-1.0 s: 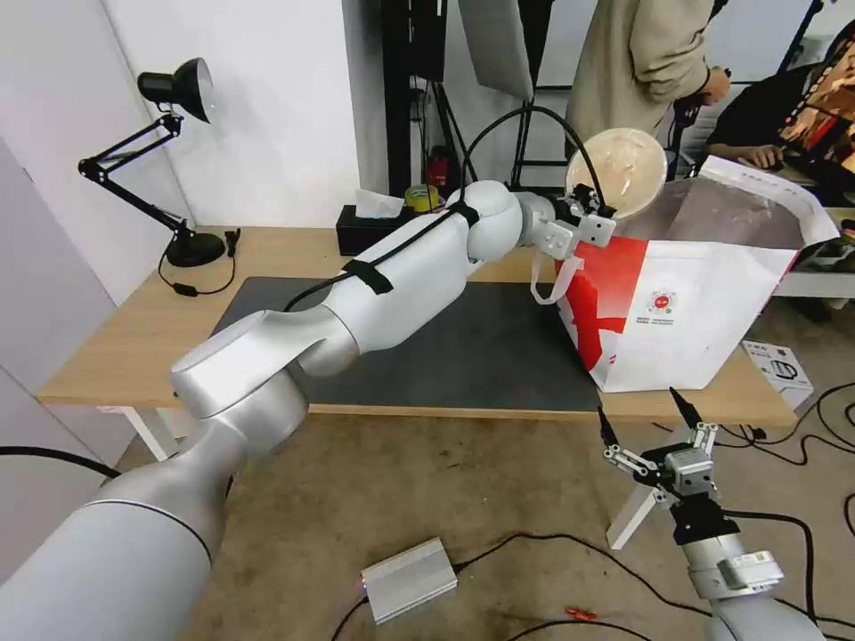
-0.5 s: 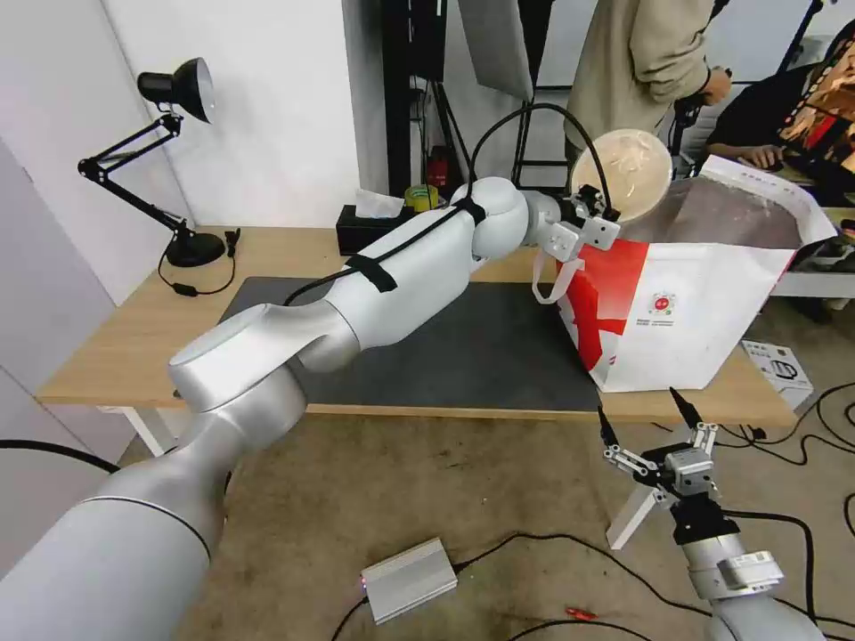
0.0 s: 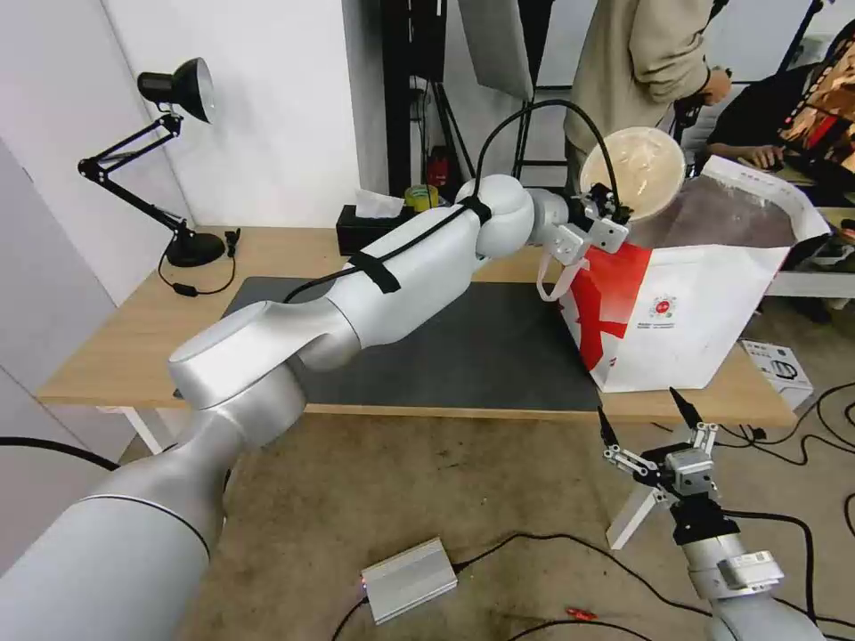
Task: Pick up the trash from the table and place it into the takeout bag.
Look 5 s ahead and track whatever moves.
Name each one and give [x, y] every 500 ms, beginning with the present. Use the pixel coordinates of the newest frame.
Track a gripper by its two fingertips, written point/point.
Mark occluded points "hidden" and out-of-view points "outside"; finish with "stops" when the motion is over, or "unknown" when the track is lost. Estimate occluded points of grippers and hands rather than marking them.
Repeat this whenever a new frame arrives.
robot's left gripper: [628, 210]/[625, 215] [636, 200]/[617, 225] [647, 181]/[606, 234] [651, 164]/[613, 222] [653, 96]/[619, 168] [631, 39]/[615, 124] [515, 20]/[548, 93] [418, 65]/[474, 117] [361, 125]/[425, 162] [271, 231]/[341, 252] [207, 281]/[284, 294]

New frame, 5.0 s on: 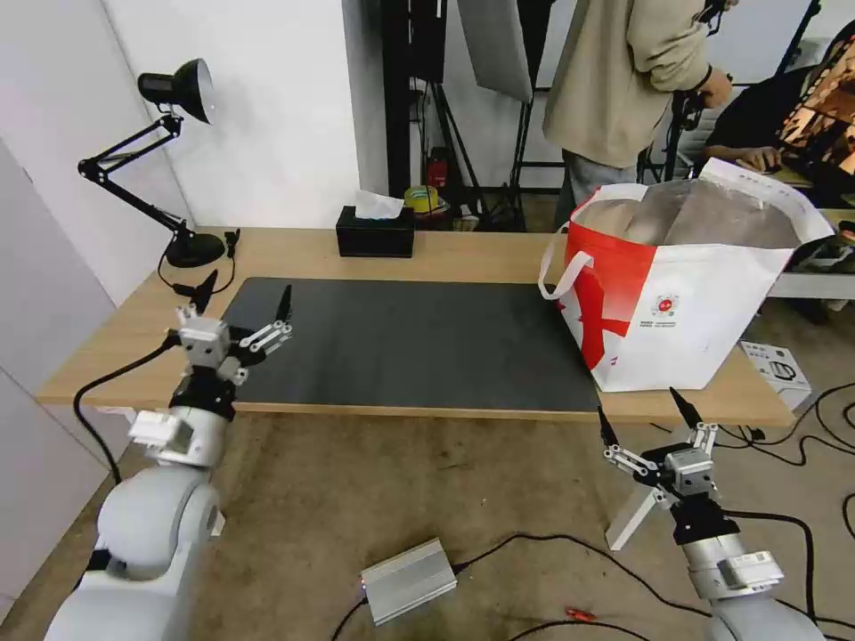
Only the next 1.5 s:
robot's left gripper: [207, 281]/[284, 294] [184, 312]/[266, 321] [174, 357]/[258, 364] [223, 379]/[300, 389]

